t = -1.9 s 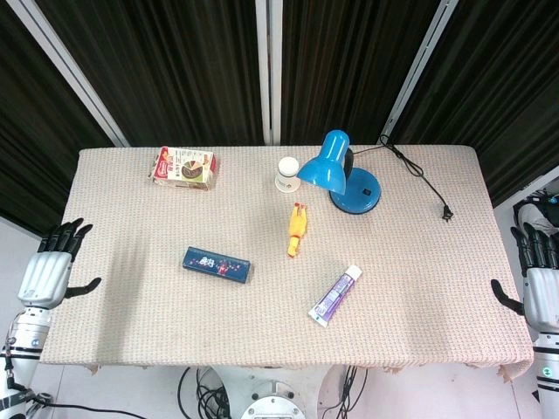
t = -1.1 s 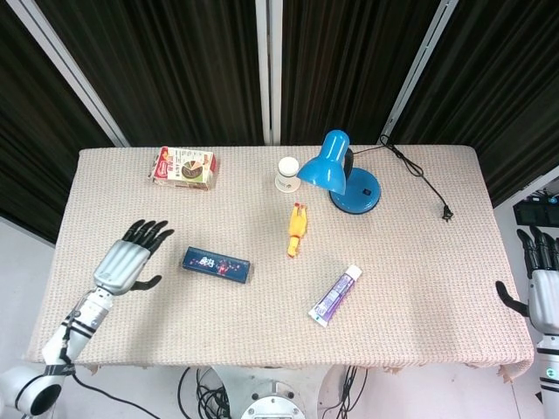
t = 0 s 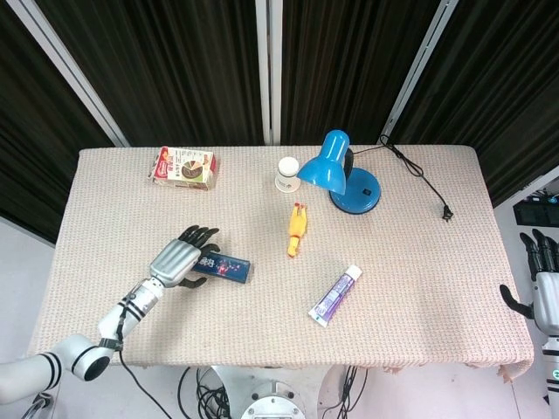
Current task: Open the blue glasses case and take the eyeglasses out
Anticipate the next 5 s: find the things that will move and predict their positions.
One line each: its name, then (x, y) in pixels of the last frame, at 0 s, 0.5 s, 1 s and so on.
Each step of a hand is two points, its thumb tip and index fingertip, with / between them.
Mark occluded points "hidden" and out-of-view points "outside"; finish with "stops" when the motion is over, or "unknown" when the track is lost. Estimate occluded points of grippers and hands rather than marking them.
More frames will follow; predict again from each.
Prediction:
blue glasses case: (217, 264) (217, 264) (217, 264) (218, 265) (219, 263) (220, 262) (222, 258) (223, 255) (223, 255) (223, 255) (227, 262)
left robot hand: (205, 279)/(219, 251) (207, 275)/(219, 252) (209, 272)/(219, 254) (209, 272)/(220, 253) (211, 268)/(219, 251) (212, 262)/(219, 249) (213, 246)/(221, 219) (210, 250)/(220, 215) (210, 281)/(222, 248) (218, 296)/(233, 270) (220, 300)/(233, 286)

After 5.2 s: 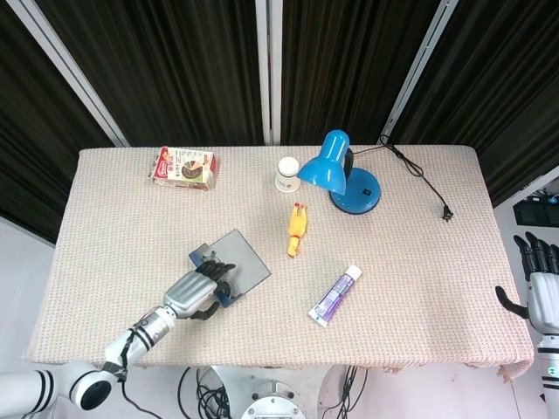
blue glasses case: (231, 267) (218, 276) (197, 275) (189, 274) (183, 275) (176, 274) (170, 272) stops
thin-framed eyeglasses: (219, 275) (207, 276) (183, 272) (175, 269) (171, 268) (167, 265) (164, 261) stops
left robot hand: (218, 303)/(229, 293) (190, 305)/(198, 298) (165, 296)/(170, 292) (153, 291)/(159, 288) (145, 288)/(151, 286) (137, 278)/(143, 273) (143, 263)/(149, 254) (164, 255)/(168, 241) (174, 256)/(174, 240) (170, 253)/(170, 241) (166, 251)/(166, 241)
right robot hand: (497, 286)/(514, 236) (493, 287)/(508, 236) (488, 287)/(503, 237) (487, 287)/(501, 237) (486, 287)/(498, 237) (486, 287)/(499, 237) (491, 285)/(507, 234) (498, 280)/(516, 229) (500, 280)/(518, 228) (498, 281)/(515, 229) (495, 281)/(512, 230)

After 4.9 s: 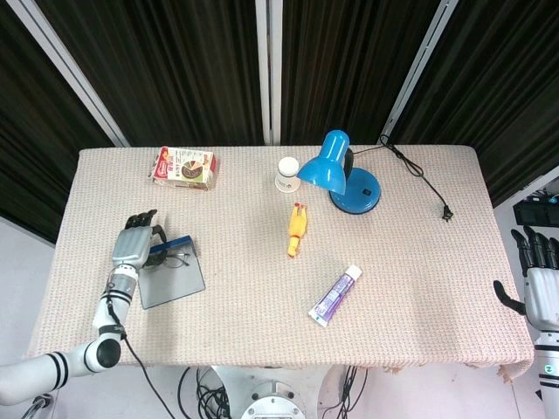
thin-framed eyeglasses: (163, 260) (166, 258) (172, 258) (173, 286) (172, 285) (172, 285) (172, 285) (172, 285) (172, 285) (172, 287) (171, 291)
left robot hand: (165, 251)/(165, 242) (168, 250)/(168, 240) (173, 247)/(174, 236) (174, 247)/(174, 237) (173, 247)/(174, 227) (170, 265)/(170, 221) (170, 290)/(170, 252) (174, 297)/(175, 267) (172, 295)/(172, 273) (171, 291)/(171, 279) (170, 290)/(170, 284)

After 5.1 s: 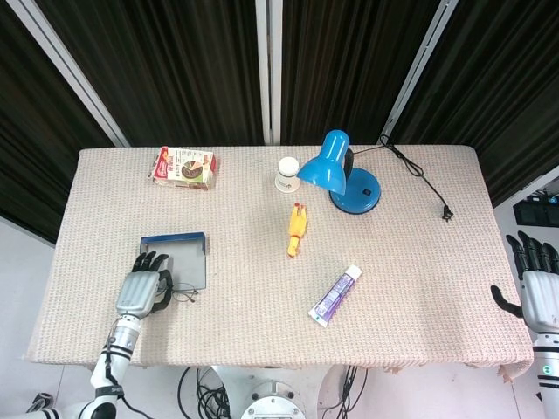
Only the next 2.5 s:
thin-framed eyeglasses: (170, 292) (176, 294) (194, 315) stops
left robot hand: (169, 290)/(170, 285) (174, 292)/(176, 287) (194, 312)/(196, 308) (197, 314)/(203, 306) (193, 312)/(202, 274) (125, 271)/(116, 223)

